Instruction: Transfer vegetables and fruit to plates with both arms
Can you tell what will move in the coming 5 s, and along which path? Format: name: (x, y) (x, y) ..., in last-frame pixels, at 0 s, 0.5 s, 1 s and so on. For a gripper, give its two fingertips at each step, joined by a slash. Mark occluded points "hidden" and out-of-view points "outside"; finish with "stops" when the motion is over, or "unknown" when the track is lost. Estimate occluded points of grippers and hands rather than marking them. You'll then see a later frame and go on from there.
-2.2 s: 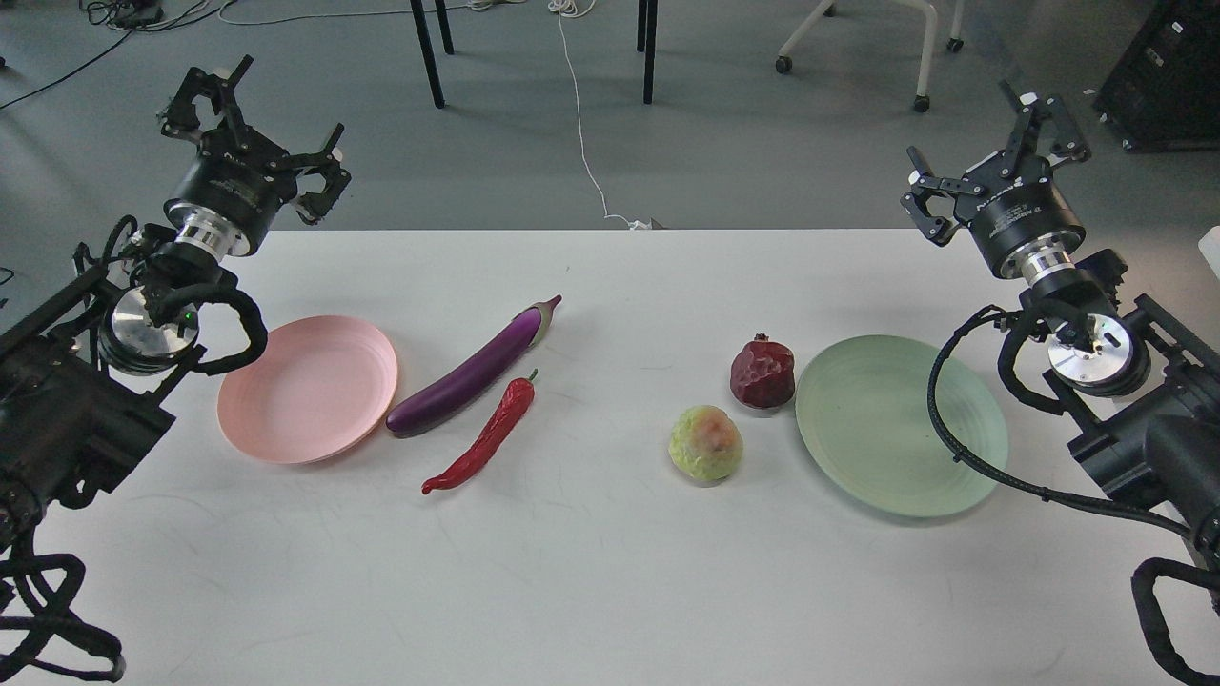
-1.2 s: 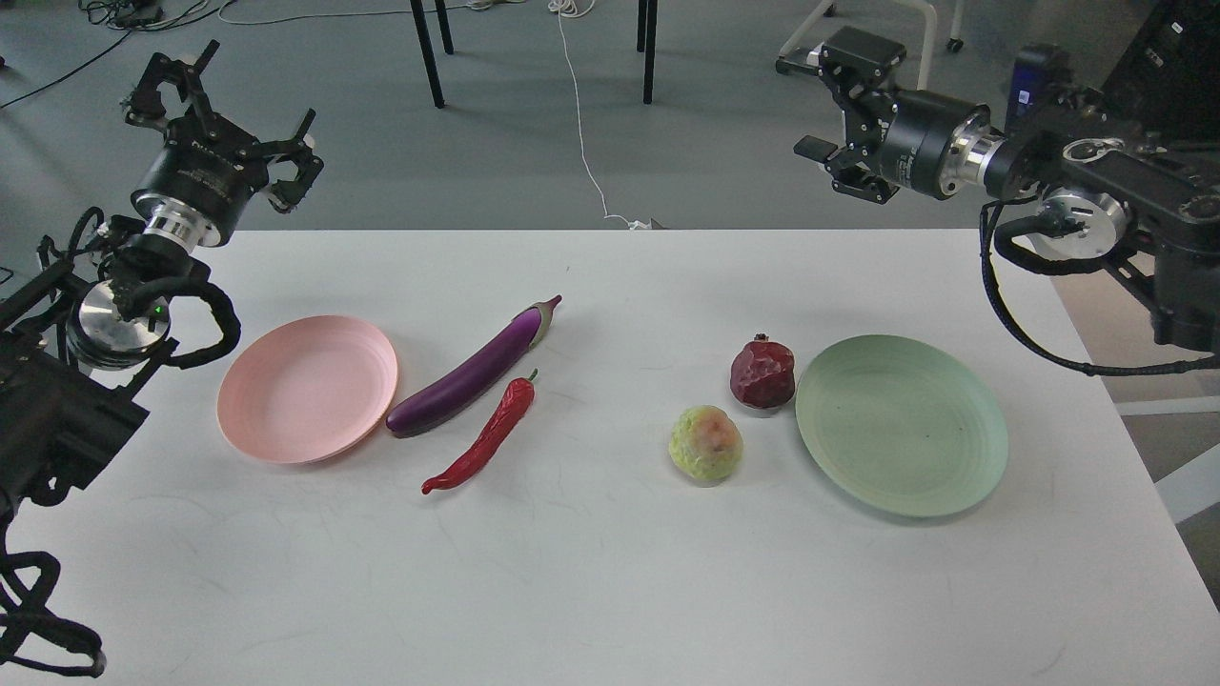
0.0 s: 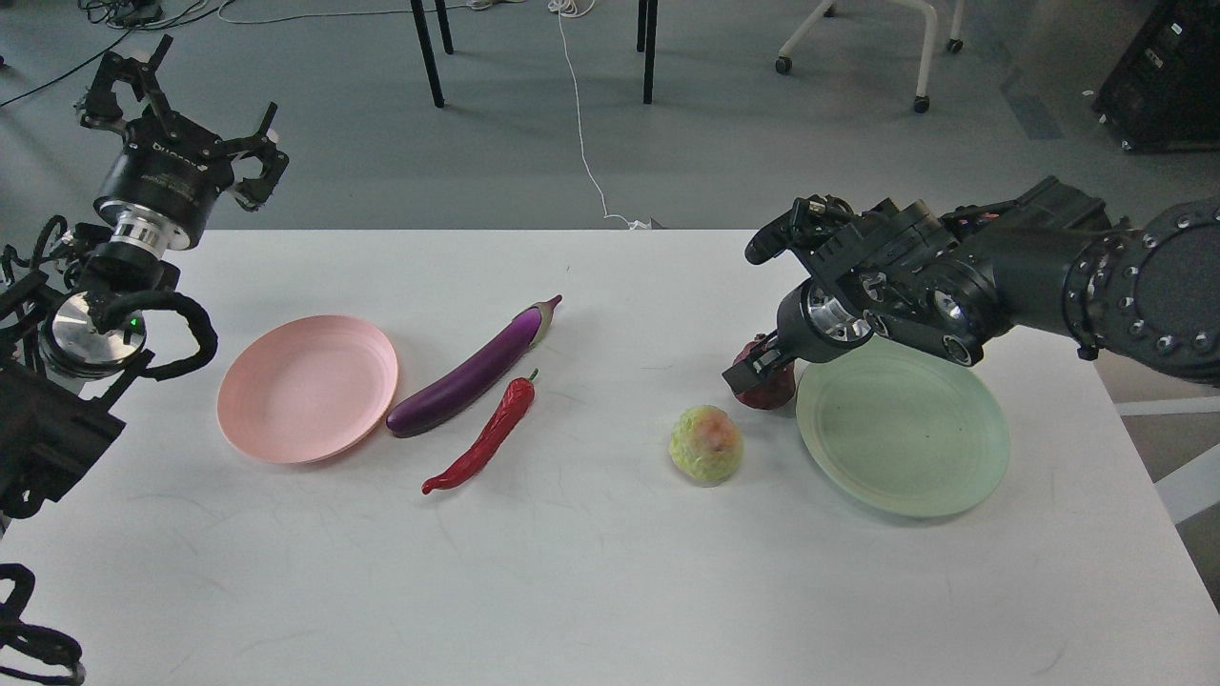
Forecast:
dark red pomegranate: (762, 373) (762, 334) (914, 352) (926, 394) stops
yellow-green peach: (705, 444) (705, 444) (705, 444) (705, 444) (705, 444) (705, 443) (703, 397) (792, 403) (868, 422) stops
robot's left gripper: (171, 44)/(269, 103) (171, 49)/(268, 107) (164, 48)/(262, 107) (165, 48)/(263, 107) (162, 42)/(261, 102) (149, 53)/(248, 112) (147, 60)/(246, 118) (147, 60)/(245, 119) (161, 64)/(257, 123) (186, 50)/(271, 125) (410, 153)/(395, 209)
robot's right gripper: (736, 381)/(782, 349) (751, 332)/(778, 318) (899, 356)/(932, 346) (905, 398)/(970, 382) (721, 352)/(781, 327) (672, 460)/(720, 425) (686, 411)/(715, 391) (844, 398)/(876, 378) (845, 436)/(901, 404) (836, 270)/(899, 263) (902, 117)/(917, 179)

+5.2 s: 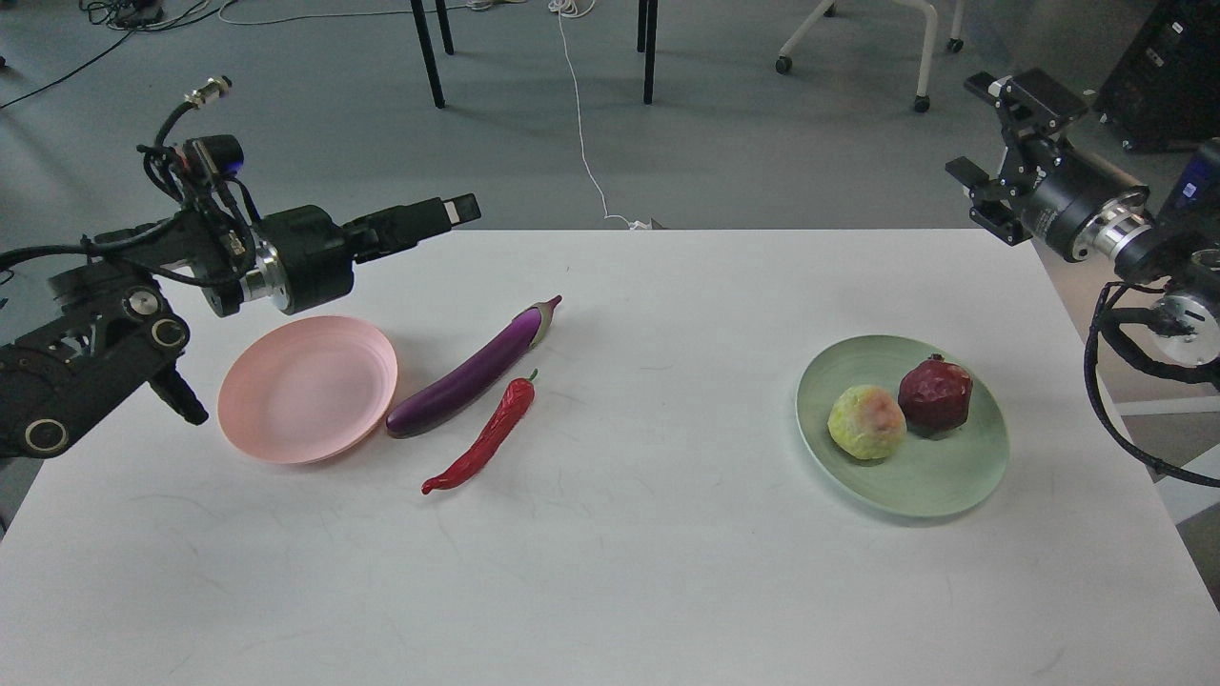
red chili pepper: (490, 436) (490, 436) (493, 433) (452, 393) (367, 365) (346, 381) (330, 394) stops
long purple eggplant: (475, 373) (475, 372) (479, 369) (482, 368) (482, 368) (482, 368) (482, 368) (485, 369) (475, 327) (363, 337) (282, 363)
robot's left gripper: (484, 223)/(440, 238) (527, 420)/(494, 383) (520, 443)/(504, 428) (506, 418)/(499, 412) (365, 371)/(352, 365) (364, 362)/(313, 349) (465, 316)/(424, 296) (491, 391)/(469, 372) (496, 376)/(490, 370) (270, 343)/(261, 337) (278, 401)/(225, 376)
robot's right gripper: (986, 75)/(959, 155) (1039, 75)/(983, 155) (1028, 99)/(973, 175) (1031, 116)/(976, 190) (1025, 109)/(966, 182) (1020, 107)/(961, 180) (1022, 124)/(963, 195) (1024, 122)/(965, 194) (1022, 127)/(963, 198) (1006, 123)/(947, 193) (1008, 118)/(949, 189)

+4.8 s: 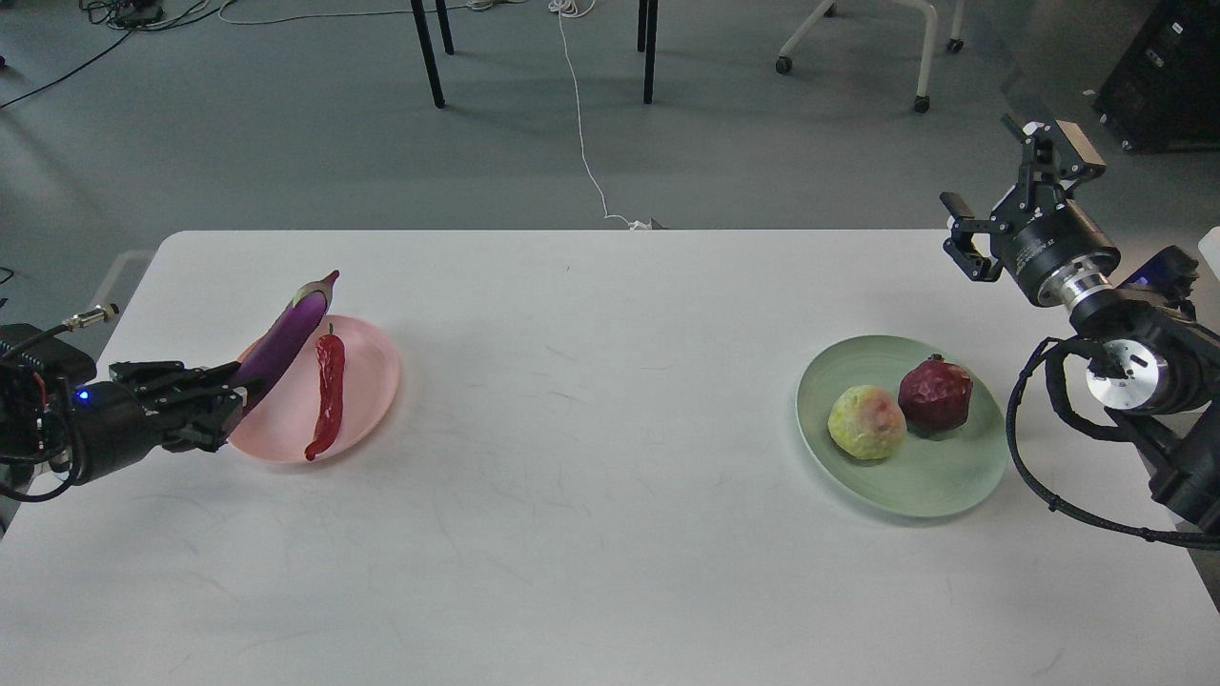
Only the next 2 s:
long purple eggplant: (269, 360) (301, 369) (307, 377) (300, 375) (297, 373)
robot's left gripper: (257, 391)/(237, 382) (283, 389)/(223, 363) (261, 128)/(238, 177) (206, 8)/(269, 88) (182, 23)/(278, 83)
robot's right gripper: (1007, 119)/(948, 190) (1007, 122)/(949, 193) (1058, 85)/(986, 157) (1119, 45)/(1028, 114) (1086, 76)/(989, 130)

